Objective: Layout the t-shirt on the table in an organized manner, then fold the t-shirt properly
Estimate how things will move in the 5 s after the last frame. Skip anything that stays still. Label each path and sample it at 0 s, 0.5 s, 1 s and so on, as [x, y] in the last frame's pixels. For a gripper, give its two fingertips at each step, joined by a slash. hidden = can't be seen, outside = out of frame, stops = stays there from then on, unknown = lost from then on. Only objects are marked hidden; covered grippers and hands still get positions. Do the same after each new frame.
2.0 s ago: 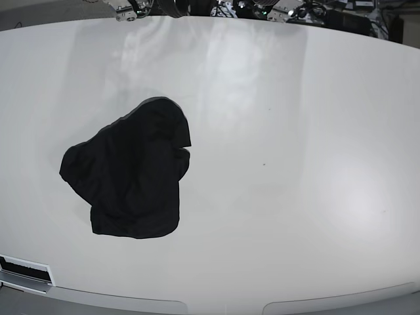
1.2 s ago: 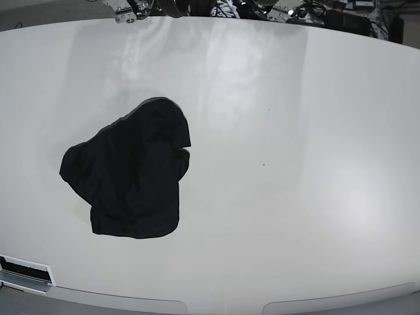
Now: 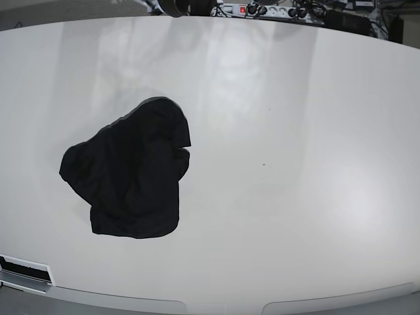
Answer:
black t-shirt: [133, 172] [133, 172] [133, 172] [133, 172] [133, 174] [144, 190] [195, 188] [185, 184] [165, 169] stops
robot's left gripper: outside outside [302, 21]/[301, 21] [313, 120]/[313, 119] [317, 136]/[317, 136] [322, 145]/[321, 145] [322, 145]/[322, 145] [313, 137]/[313, 136] [313, 138]/[313, 137] [314, 135]/[314, 135] [317, 139]/[316, 139]
robot's right gripper: outside outside outside [131, 88]/[130, 88] [163, 135]/[142, 150] [149, 212]/[146, 213] [180, 236]/[178, 239] [158, 252]/[154, 254] [96, 193]/[63, 199] [216, 137]/[191, 163] [219, 135]/[217, 137]

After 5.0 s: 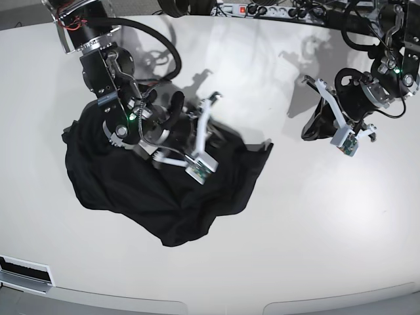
black t-shirt: [164, 171] [185, 156] [197, 148] [197, 149] [197, 150] [201, 155] [216, 176] [236, 224] [238, 249] [230, 259] [235, 203]
robot's left gripper: [317, 139]/[316, 139] [318, 138]/[318, 138] [331, 145]/[320, 138] [352, 178]/[330, 170] [314, 172]/[313, 172] [341, 206]/[340, 206] [344, 207]/[343, 207] [398, 271]/[398, 270] [416, 287]/[415, 286] outside [401, 241]/[400, 241]
robot's right gripper: [219, 135]/[217, 137] [315, 163]/[313, 166] [251, 202]/[219, 229] [210, 137]/[184, 167] [199, 120]/[177, 143] [175, 84]/[155, 111] [130, 113]/[128, 116] [105, 220]/[102, 222] [73, 265]/[69, 267] [74, 282]/[70, 284] [111, 206]/[108, 209]

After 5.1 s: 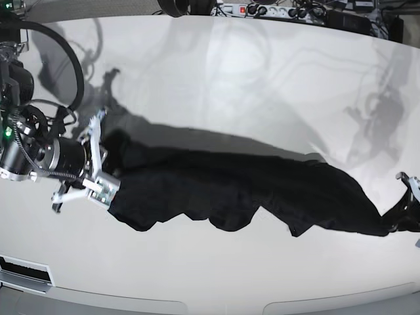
black t-shirt: [236, 192] [253, 164] [256, 155] [260, 145] [255, 144] [209, 171] [141, 184] [141, 184] [141, 184] [144, 185] [156, 181]
robot's left gripper: [395, 233]/[394, 232] [395, 227]/[394, 226] [418, 273]/[400, 270] [359, 239]/[351, 237] [355, 236]/[347, 234] [356, 235]/[348, 233] [355, 233]/[347, 230] stops
robot's right gripper: [118, 182]/[116, 185] [197, 119]/[195, 122] [238, 111]/[221, 151] [184, 156]/[161, 175] [185, 147]/[183, 148] [100, 248]/[98, 249] [62, 222]/[40, 218] [172, 175]/[161, 191] [161, 115]/[142, 132] [133, 118]/[131, 120] [204, 125]/[202, 129]

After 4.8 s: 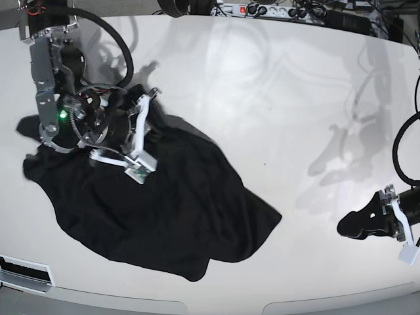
black t-shirt: [148, 186] [169, 172] [168, 173] [168, 173] [168, 173] [169, 174] [174, 179] [173, 174] stops
robot's left gripper: [354, 232]/[347, 230] [354, 232]/[347, 229] [354, 232]/[347, 229] [355, 232]/[347, 229] [354, 232]/[347, 230] [352, 231]/[345, 228] [352, 229]/[345, 226] [352, 229]/[345, 226] [328, 221]/[321, 215] [260, 186]/[253, 174] [235, 170]/[225, 158]
robot's right gripper: [154, 129]/[152, 131] [176, 168]/[174, 171] [101, 178]/[78, 190] [169, 142]/[152, 165] [149, 125]/[131, 145] [148, 150]/[146, 153] [181, 171]/[180, 175] [173, 178]/[171, 180] [230, 177]/[229, 180] [230, 187]/[229, 189] [248, 181]/[246, 183]

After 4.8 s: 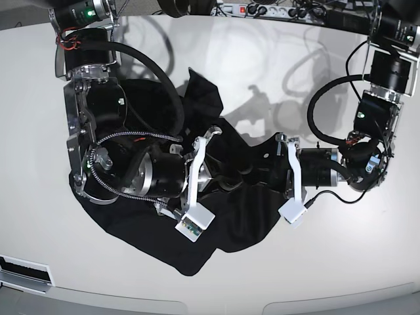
black t-shirt: [174, 174] [175, 174] [178, 174] [189, 174] [198, 174] [199, 172] [200, 172] [215, 182] [221, 202] [220, 234] [220, 238]
robot's left gripper: [250, 176]/[240, 165] [230, 170]/[219, 158] [231, 179]/[230, 178] [280, 219]/[279, 218] [323, 216]/[322, 215] [337, 214]/[336, 213] [336, 212]/[335, 211] [363, 229]/[362, 228] [413, 245]/[412, 245] outside outside
robot's right gripper: [240, 179]/[239, 181] [253, 186]/[252, 188] [240, 182]/[232, 195] [193, 159]/[181, 180] [140, 129]/[124, 143] [94, 114]/[76, 114] [107, 117]/[92, 113] [118, 155]/[117, 155] [67, 188]/[66, 189] [16, 233]/[14, 234] [8, 244]/[7, 245]

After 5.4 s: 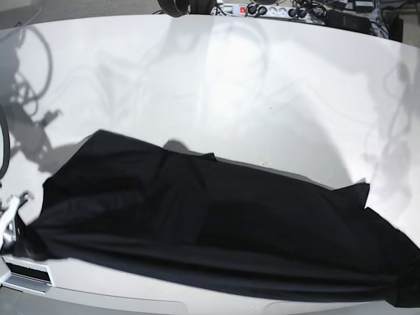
black t-shirt: [220, 223] [197, 292] [203, 220] [210, 182] [212, 173] [217, 164] [219, 160] stops
robot's left gripper: [412, 287]/[411, 287] outside [376, 264]/[375, 264] [377, 202]/[377, 201] [377, 164]/[377, 164] [393, 164]/[387, 162] [408, 189]/[397, 186] [407, 193]/[396, 190] [399, 195]/[388, 192] stops
robot's right gripper: [45, 248]/[44, 249] outside [52, 234]/[51, 235] [77, 164]/[76, 165] [83, 138]/[82, 139] [91, 106]/[78, 122] [54, 156]/[36, 168] [89, 135]/[76, 151] [140, 81]/[132, 90] [160, 57]/[159, 58] [144, 76]/[143, 77]

